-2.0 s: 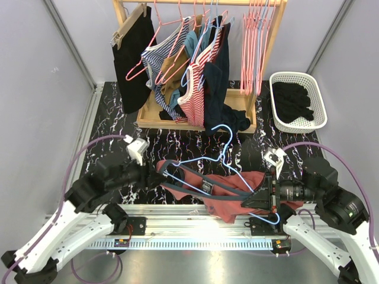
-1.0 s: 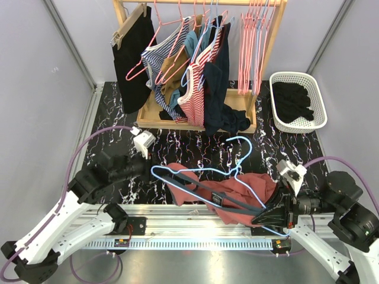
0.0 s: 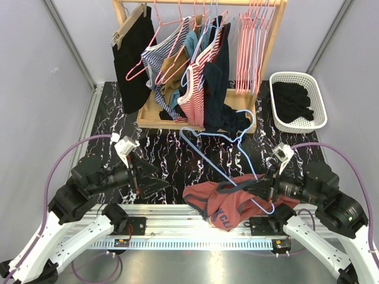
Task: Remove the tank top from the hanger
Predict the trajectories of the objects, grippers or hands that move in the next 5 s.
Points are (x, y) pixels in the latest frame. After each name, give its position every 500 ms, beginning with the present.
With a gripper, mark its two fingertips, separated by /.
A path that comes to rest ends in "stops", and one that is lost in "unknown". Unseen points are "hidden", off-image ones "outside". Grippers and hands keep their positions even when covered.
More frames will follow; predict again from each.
light blue hanger: (228, 159) (210, 190) (209, 194) (206, 192) (200, 179) (194, 166) (184, 155) (172, 145) (159, 136) (156, 132) (155, 131)
robot's left gripper: (159, 169)/(168, 182) (141, 161)/(156, 175) (165, 204)/(161, 221) (161, 218)/(161, 218) (159, 198)/(159, 198) (166, 198)/(166, 198) (158, 196)/(158, 196) (148, 200)/(148, 200) (135, 178)/(135, 178) (140, 176)/(140, 176) (141, 176)/(141, 176)
robot's right gripper: (244, 187)/(244, 187) (237, 213)/(237, 213) (237, 217)/(237, 216) (236, 215)/(236, 207) (240, 174)/(262, 171) (216, 195)/(234, 192) (231, 187)/(231, 187) (250, 176)/(257, 179) (233, 197)/(254, 199) (231, 198)/(251, 199) (225, 198)/(246, 197)

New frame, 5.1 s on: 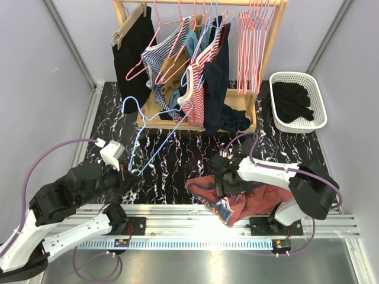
red tank top: (240, 199) (239, 199) (240, 167) (280, 156) (287, 133) (293, 109) (294, 101) stops
light blue hanger: (155, 131) (152, 133) (151, 133) (159, 133) (159, 133) (160, 134) (161, 135) (174, 151) (187, 192) (190, 202) (192, 208)
robot's left gripper: (141, 177)/(141, 177) (139, 179)/(139, 179) (138, 179)/(138, 179) (144, 180)/(144, 180) (148, 179)/(148, 179) (149, 181)/(149, 181) (149, 182)/(149, 182) (152, 196)/(152, 196) (146, 232)/(146, 232) (142, 243)/(142, 243) (143, 242)/(143, 242)
robot's right gripper: (225, 198)/(245, 196) (227, 197)/(230, 197) (232, 152)/(234, 153) (286, 136)/(287, 138) (327, 38)/(328, 40) (298, 93)/(298, 95) (290, 94)/(298, 109) (303, 88)/(314, 106) (242, 158)/(249, 158) (237, 215)/(229, 201) (232, 228)/(231, 215)

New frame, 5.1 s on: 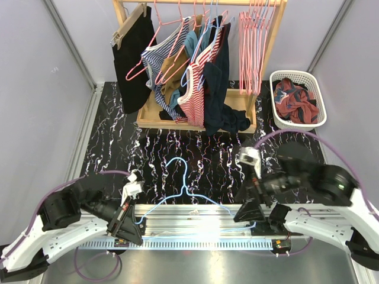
light blue hanger: (192, 210) (193, 210) (194, 209) (195, 208) (210, 169) (253, 95) (253, 53) (242, 48) (235, 45) (239, 42) (241, 44)
robot's left gripper: (143, 243)/(143, 243) (142, 243)/(142, 243) (144, 239)/(144, 239) (144, 235)/(144, 235) (121, 182)/(137, 193) (125, 179)/(142, 189) (133, 181)/(149, 192) (135, 182)/(149, 193) (136, 182)/(150, 193) (138, 183)/(152, 193) (142, 182)/(155, 192)
robot's right gripper: (234, 218)/(235, 199) (228, 223)/(230, 208) (232, 237)/(231, 230) (232, 233)/(232, 233) (238, 203)/(238, 203) (254, 141)/(254, 141) (243, 101)/(243, 101) (238, 75)/(238, 75) (234, 79)/(234, 79) (227, 107)/(251, 106) (204, 116)/(226, 114)

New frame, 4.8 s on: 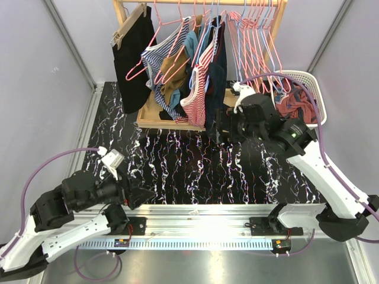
light blue hanger: (240, 44) (244, 45) (241, 47) (241, 47) (243, 46) (244, 46) (243, 47) (245, 51) (251, 59) (257, 68) (260, 72)
navy number 23 tank top: (221, 89) (221, 89) (221, 89) (223, 89) (226, 90) (227, 91) (226, 90) (227, 90) (230, 92) (233, 94) (237, 104)
light blue hanger: (214, 46) (214, 46) (215, 47) (221, 47) (230, 47) (234, 47) (232, 47) (233, 48) (241, 51) (249, 53) (252, 76)
wooden clothes rack: (198, 66) (198, 66) (198, 66) (198, 66) (198, 66) (198, 66) (198, 66) (202, 68) (209, 72) (216, 76) (220, 78)
robot's left gripper: (141, 182)/(154, 192) (141, 183)/(153, 193) (137, 186)/(148, 196) (136, 187)/(147, 197) (136, 187)/(147, 197) (136, 187)/(147, 197) (136, 187)/(147, 197) (136, 187)/(147, 197) (138, 186)/(149, 195) (139, 185)/(151, 194) (141, 183)/(153, 193)
robot's right gripper: (210, 133)/(231, 129) (197, 74)/(222, 76) (207, 72)/(227, 76) (209, 75)/(222, 77) (220, 75)/(229, 75) (220, 75)/(236, 75) (231, 75)/(231, 75) (235, 74)/(235, 74) (247, 91)/(248, 91) (243, 80)/(244, 80) (261, 108)/(261, 108)

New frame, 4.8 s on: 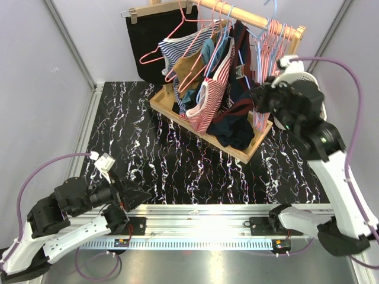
light blue hanger: (261, 72) (258, 72) (256, 71) (250, 71) (249, 70) (246, 69) (244, 68) (242, 67) stops
navy number 23 tank top: (235, 95) (239, 115) (225, 182) (207, 209) (204, 207) (204, 209) (203, 209) (203, 209) (203, 211) (207, 207) (201, 204)
light blue hanger: (253, 54) (252, 101) (237, 162) (206, 173) (200, 162) (194, 163) (193, 163) (199, 166) (208, 174) (221, 168) (216, 171)
robot's left gripper: (139, 184)/(150, 194) (142, 181)/(154, 191) (140, 175)/(151, 186) (133, 174)/(144, 186) (146, 173)/(161, 183) (156, 164)/(171, 170) (161, 163)/(161, 163) (152, 165)/(152, 165) (142, 161)/(142, 161) (144, 164)/(160, 171) (151, 169)/(161, 187)
robot's right gripper: (252, 91)/(252, 91) (260, 139)/(261, 139) (272, 203)/(272, 202) (238, 197)/(238, 196) (223, 182)/(223, 182) (214, 181)/(214, 181) (213, 182)/(213, 181) (217, 185)/(217, 185) (236, 196)/(236, 196) (246, 194)/(247, 193) (246, 201)/(246, 201)

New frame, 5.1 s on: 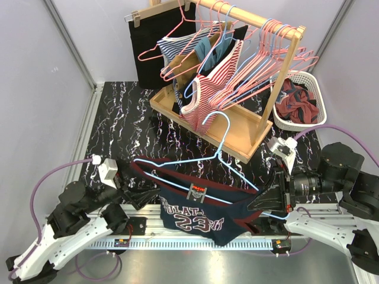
navy number 23 tank top: (198, 204) (193, 204) (200, 207) (208, 213) (213, 217) stops
light blue hanger: (213, 173) (205, 172) (219, 166) (214, 177) (209, 194) (206, 199) (205, 199) (198, 186) (188, 173) (184, 175) (185, 178)
robot's left gripper: (151, 168)/(161, 188) (156, 181)/(156, 181) (152, 176)/(152, 176) (136, 169)/(147, 183) (141, 176)/(151, 195) (158, 214)/(152, 236) (155, 230)/(155, 230) (154, 220)/(154, 220) (150, 210)/(150, 210) (144, 215)/(144, 215) (144, 220)/(144, 220)
robot's right gripper: (246, 204)/(246, 204) (240, 205)/(240, 205) (256, 202)/(256, 202) (254, 193)/(254, 192) (240, 216)/(240, 216) (245, 218)/(245, 218) (242, 215)/(242, 215) (236, 191)/(252, 177) (234, 186)/(255, 179) (230, 184)/(246, 181) (249, 159)/(271, 164)

